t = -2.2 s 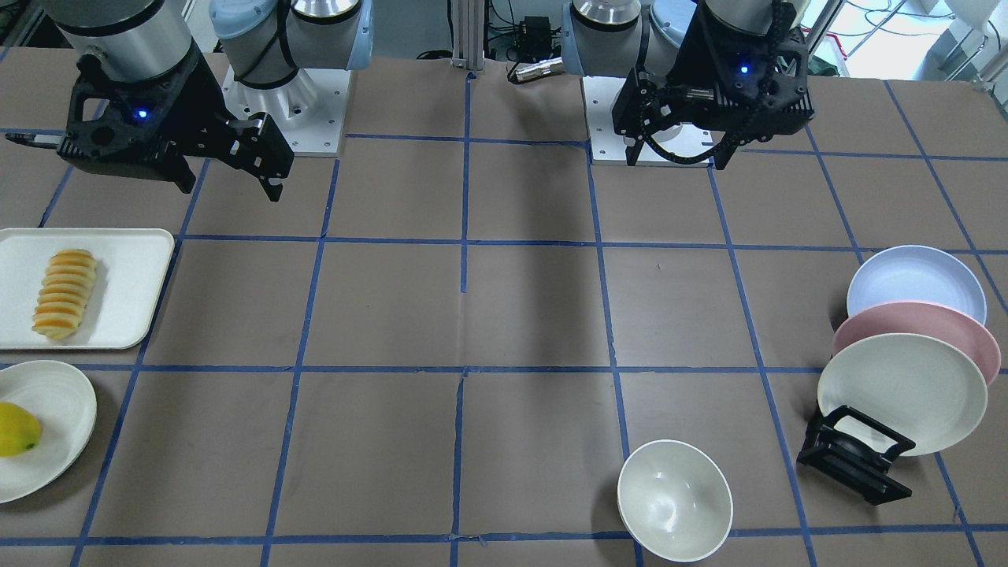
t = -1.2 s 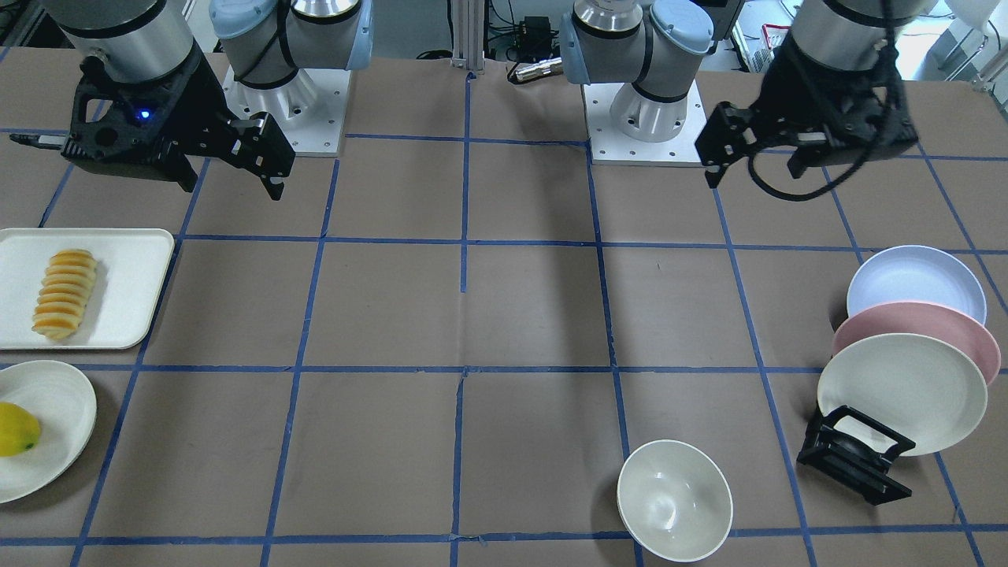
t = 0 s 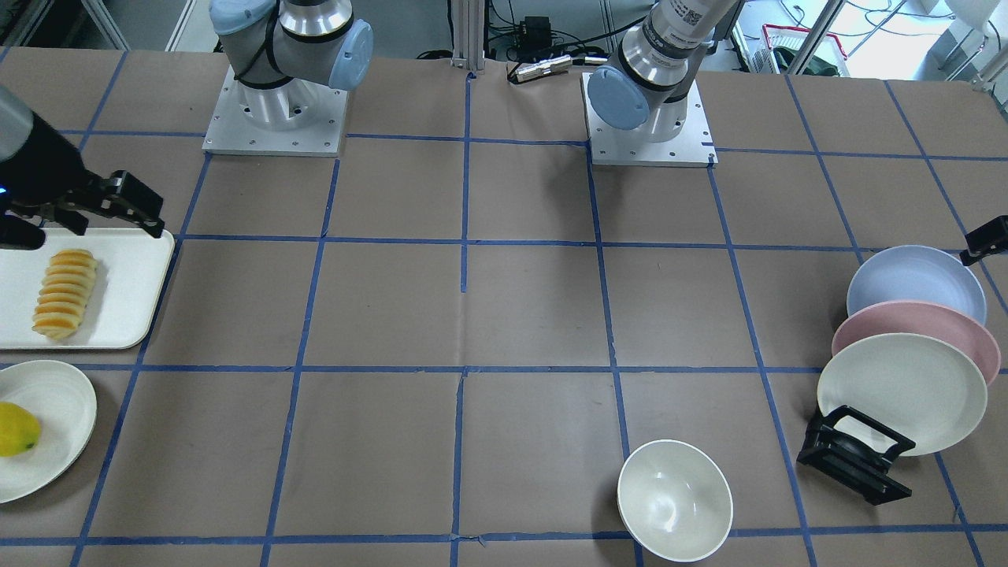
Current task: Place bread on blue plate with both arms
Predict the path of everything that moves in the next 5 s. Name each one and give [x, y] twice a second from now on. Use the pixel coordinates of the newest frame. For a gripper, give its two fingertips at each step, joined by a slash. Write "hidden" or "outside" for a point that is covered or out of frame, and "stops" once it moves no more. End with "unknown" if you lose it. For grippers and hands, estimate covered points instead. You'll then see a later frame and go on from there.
ridged golden bread: [65, 293] [65, 293] [65, 293] [65, 293] [65, 293] [65, 293] [54, 296] [32, 303] [50, 308] [81, 313] [123, 311]
blue plate: [917, 294] [917, 294] [917, 294] [915, 293] [913, 291] [911, 289] [910, 273] [909, 240] [817, 232] [704, 237] [603, 281]
robot's left gripper: outside/[963, 262] outside/[976, 290] outside/[957, 302] [994, 328]/[947, 314] [966, 325]/[960, 324] [965, 320]/[965, 320] [975, 302]/[975, 302] [971, 268]/[971, 268] [902, 231]/[902, 231] [764, 261]/[764, 261] [615, 336]/[615, 336]
robot's right gripper: [162, 231]/[92, 227] [61, 249]/outside [61, 270]/outside [87, 274]/[28, 270] [90, 284]/[33, 279] [94, 288]/[40, 284] [77, 289]/[57, 288] [43, 297]/[34, 297] [31, 304]/[23, 304] [94, 306]/[85, 306] [149, 304]/[141, 303]

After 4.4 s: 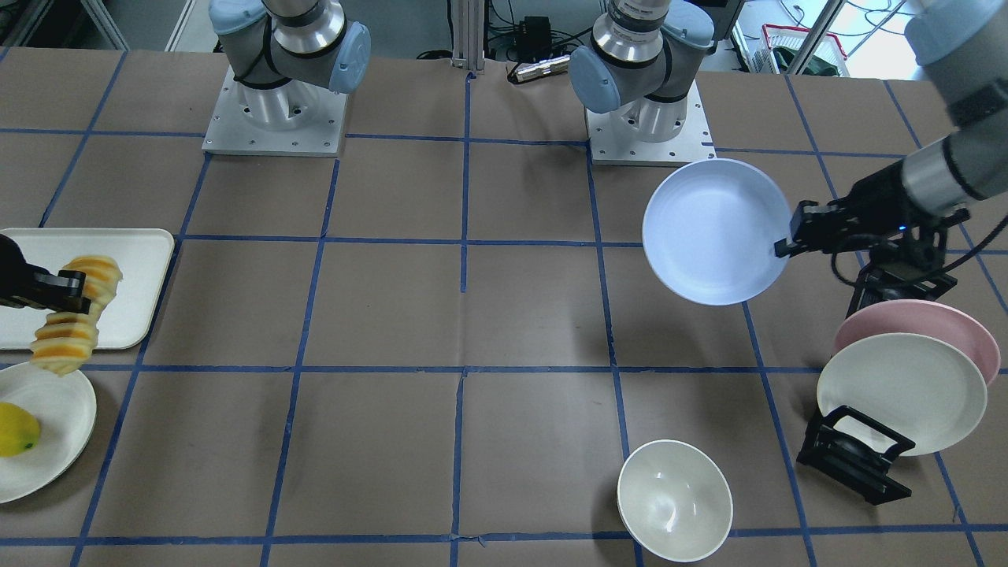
ridged golden bread: [76, 313] [117, 312] [159, 310] [211, 304] [273, 296] [348, 309] [425, 326] [450, 331] [469, 335] stops
blue plate: [717, 232] [616, 276] [516, 320] [464, 343] stops
robot's left gripper: [782, 252]/[782, 252] [632, 330]/[632, 330] [542, 352]/[542, 352] [523, 351]/[521, 351] [592, 332]/[538, 328] [687, 242]/[615, 233] [724, 191]/[647, 184] [713, 205]/[636, 198] stops
robot's right gripper: [84, 307]/[76, 306] [146, 304]/[138, 303] [171, 302]/[163, 301] [207, 299]/[199, 298] [273, 287]/[265, 286] [359, 297]/[352, 297] [432, 317]/[425, 316] [454, 326]/[447, 325] [469, 329]/[462, 329] [476, 328]/[452, 325] [474, 330]/[434, 325]

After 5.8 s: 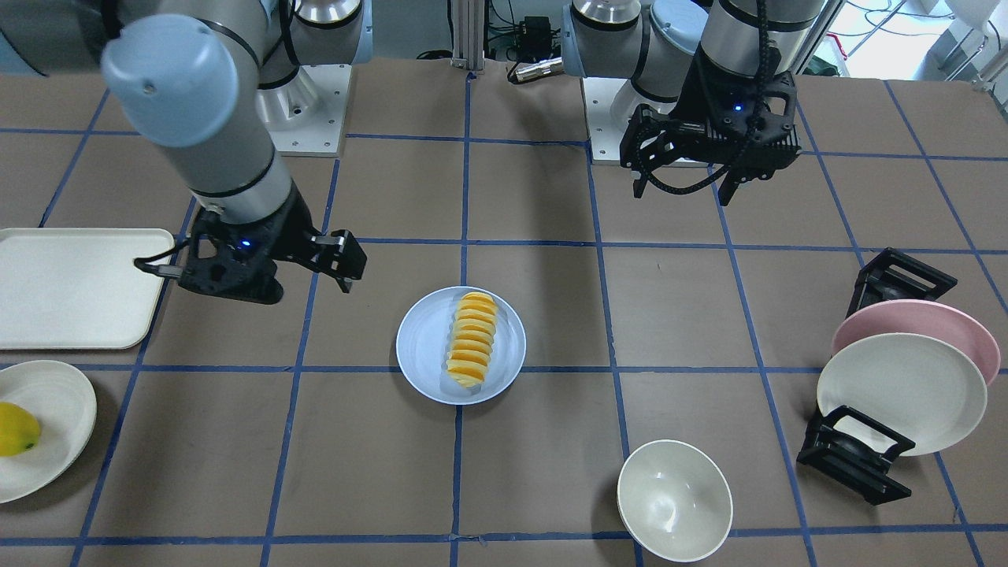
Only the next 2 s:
robot's right gripper: [347, 284]/[278, 274] [277, 226]/[206, 213] [272, 213]/[200, 199] stops

